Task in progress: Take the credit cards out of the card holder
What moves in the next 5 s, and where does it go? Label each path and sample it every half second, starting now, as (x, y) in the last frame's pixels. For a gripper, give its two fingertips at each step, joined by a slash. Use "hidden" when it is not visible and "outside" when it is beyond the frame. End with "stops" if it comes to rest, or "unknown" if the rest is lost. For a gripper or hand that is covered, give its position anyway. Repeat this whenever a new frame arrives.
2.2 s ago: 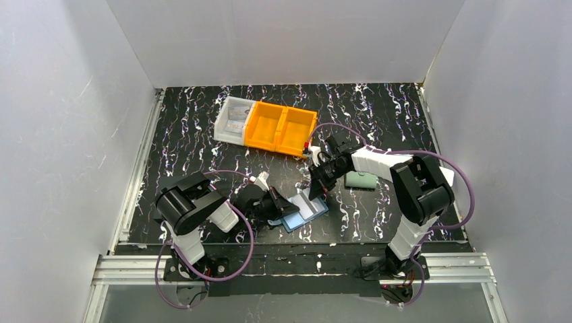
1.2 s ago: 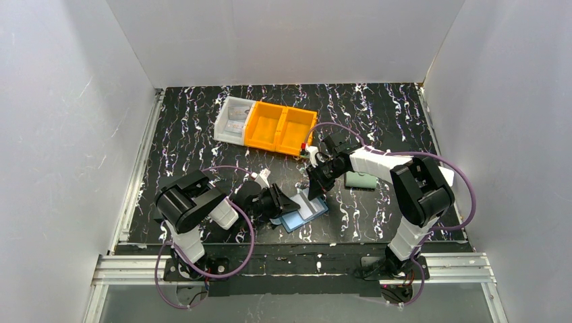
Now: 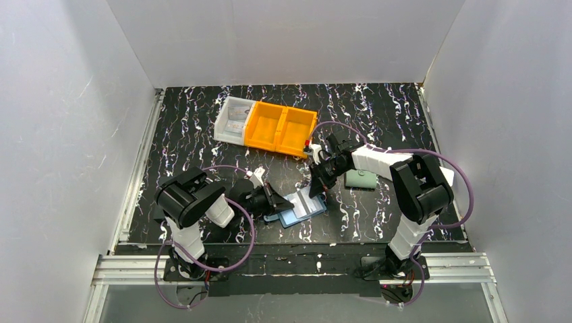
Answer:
silver-grey credit card: (299, 204) (294, 205) (293, 204) (296, 200) (304, 194) (306, 183) (309, 171) (306, 174) (304, 179) (299, 183) (291, 188)
left gripper: (294, 205)/(292, 208) (290, 205)/(288, 208) (289, 204)/(287, 207) (291, 200)/(290, 203) (299, 194)/(298, 197) (292, 189)/(290, 196) (284, 185)/(282, 195) (293, 180)/(289, 192) (304, 178)/(296, 189) (302, 184)/(296, 191) (291, 193)/(291, 195)
right gripper: (309, 196)/(312, 198) (311, 195)/(314, 197) (312, 196)/(314, 197) (313, 197)/(316, 199) (311, 200)/(314, 203) (313, 185)/(315, 188) (315, 170)/(317, 173) (311, 170)/(312, 173) (309, 174)/(311, 178) (310, 185)/(314, 189) (313, 197)/(319, 201)

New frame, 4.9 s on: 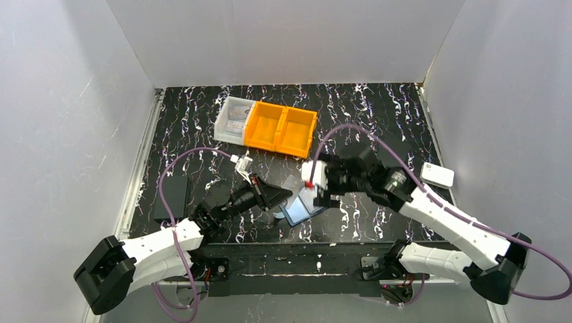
silver-grey credit card: (292, 186) (290, 191) (292, 194) (293, 195) (295, 195) (298, 194) (300, 194) (301, 194) (302, 194) (302, 197) (303, 201)
left gripper: (292, 192)/(291, 195) (291, 195)/(290, 197) (293, 196)/(292, 199) (294, 198)/(293, 201) (295, 199)/(295, 201) (299, 197)/(298, 200) (302, 197)/(301, 200) (303, 197)/(302, 200) (304, 197)/(303, 200) (301, 197)/(300, 199) (297, 199)/(296, 202)
right gripper: (314, 202)/(320, 205) (309, 190)/(314, 192) (306, 193)/(309, 196) (306, 195)/(308, 198) (308, 195)/(311, 198) (307, 197)/(309, 200) (307, 198)/(310, 201) (307, 198)/(310, 200) (308, 198)/(310, 200) (309, 200)/(311, 202) (311, 203)/(313, 205)

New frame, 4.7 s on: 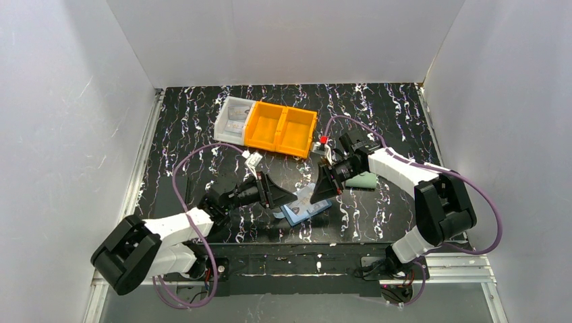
silver-grey credit card: (302, 200) (303, 203) (304, 203) (305, 203) (305, 203) (303, 203) (292, 187) (281, 169) (271, 155) (260, 146) (250, 136)
left gripper: (298, 196)/(297, 199) (296, 202)/(295, 205) (299, 205)/(298, 207) (301, 206)/(300, 208) (301, 206)/(300, 209) (298, 205)/(297, 207) (288, 191)/(287, 194) (278, 176)/(278, 178) (266, 171)/(266, 177) (250, 179)/(247, 191) (233, 186)/(228, 205)
right gripper: (310, 202)/(312, 203) (312, 205)/(314, 207) (313, 207)/(315, 209) (313, 207)/(315, 209) (313, 207)/(315, 209) (313, 202)/(315, 210) (308, 190)/(310, 198) (289, 179)/(291, 185) (272, 167)/(274, 172) (262, 153)/(265, 157) (253, 139)/(256, 142)

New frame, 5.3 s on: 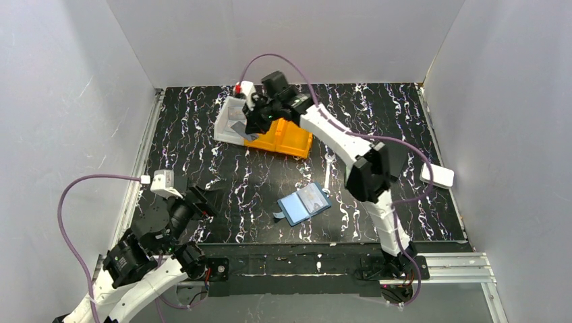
silver-grey credit card: (244, 130) (250, 136) (256, 142) (261, 147) (267, 153) (273, 159) (279, 164) (285, 170) (290, 176) (296, 181) (297, 185)
left gripper: (223, 191)/(216, 214) (227, 188)/(223, 212) (231, 186)/(229, 209) (235, 183)/(236, 207) (239, 181)/(242, 204) (242, 178)/(249, 202) (246, 176)/(255, 199) (250, 173)/(262, 197) (254, 171)/(268, 194) (258, 169)/(275, 192) (265, 173)/(281, 196)
right gripper: (247, 130)/(250, 133) (253, 136)/(257, 139) (260, 143)/(263, 145) (266, 149)/(269, 152) (273, 155)/(276, 158) (279, 161)/(282, 164) (286, 167)/(289, 170) (292, 174)/(295, 176) (299, 180)/(301, 182) (305, 186)/(308, 188) (306, 186)/(308, 189)

